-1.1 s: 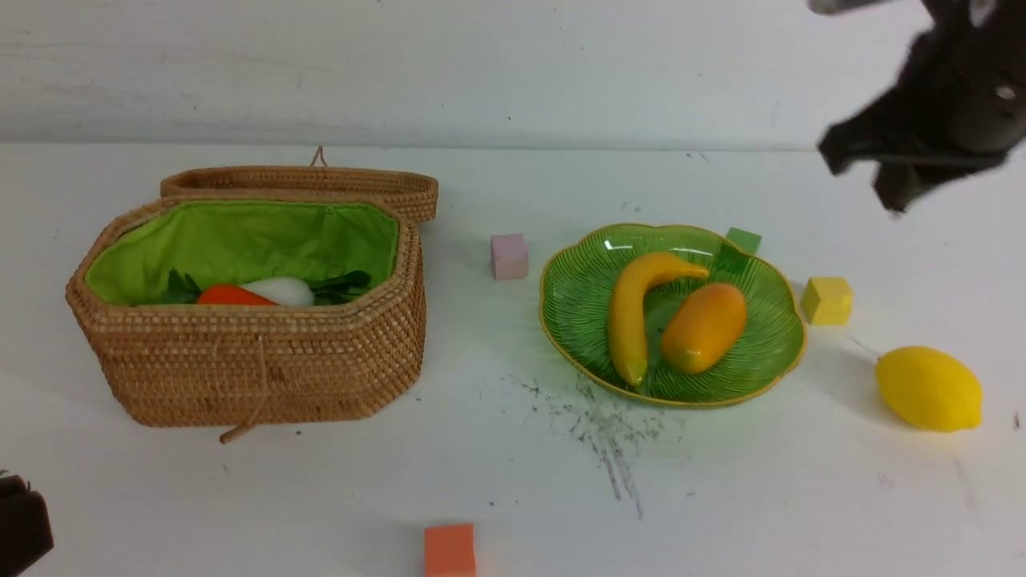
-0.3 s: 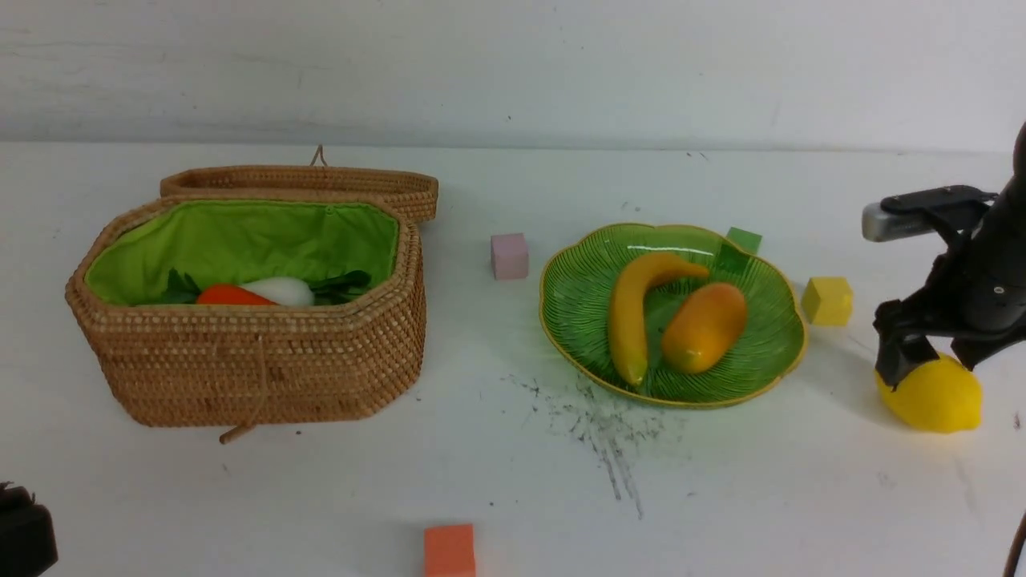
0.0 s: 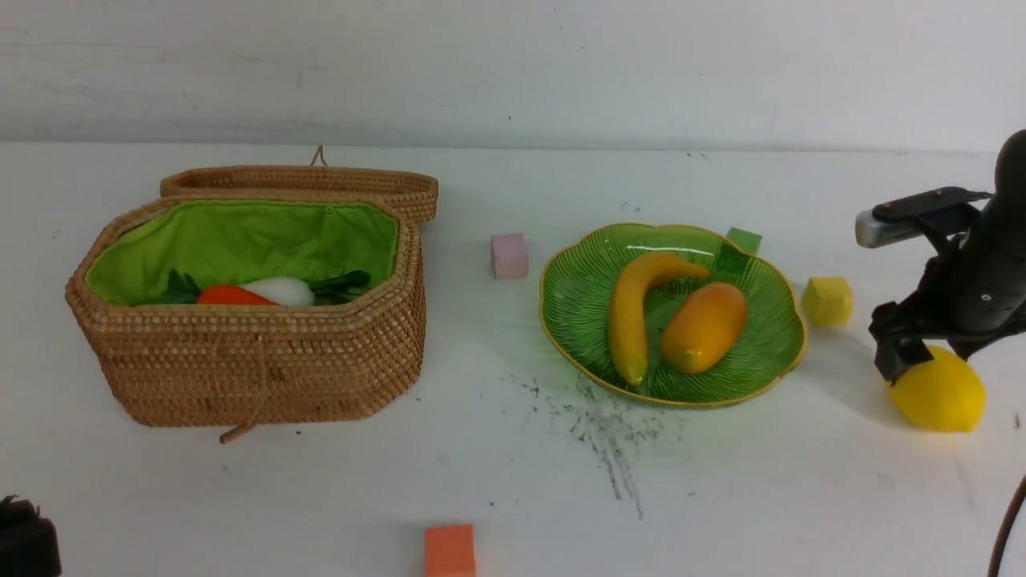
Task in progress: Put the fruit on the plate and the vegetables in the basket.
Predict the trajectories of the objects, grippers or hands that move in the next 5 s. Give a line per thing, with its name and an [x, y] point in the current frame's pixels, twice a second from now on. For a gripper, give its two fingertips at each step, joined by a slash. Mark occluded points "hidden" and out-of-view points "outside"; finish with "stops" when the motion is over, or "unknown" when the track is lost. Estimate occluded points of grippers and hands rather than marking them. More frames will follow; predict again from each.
yellow lemon: [936, 389] [927, 408] [841, 333] [690, 278] [607, 297] [592, 302] stops
orange mango: [704, 327] [704, 327] [704, 327] [704, 327] [711, 330] [720, 333] [726, 336] stops
robot's left gripper: [41, 533]/[51, 543] [41, 534]/[51, 545] [41, 534]/[51, 546] [28, 498]/[41, 511] [27, 497]/[41, 511] [11, 455]/[18, 461] outside outside outside stops
robot's right gripper: [881, 371]/[948, 349] [861, 408]/[918, 394] [834, 358]/[895, 355] [589, 259]/[641, 244] [583, 243]/[642, 227] [782, 163]/[787, 161] outside outside outside outside outside

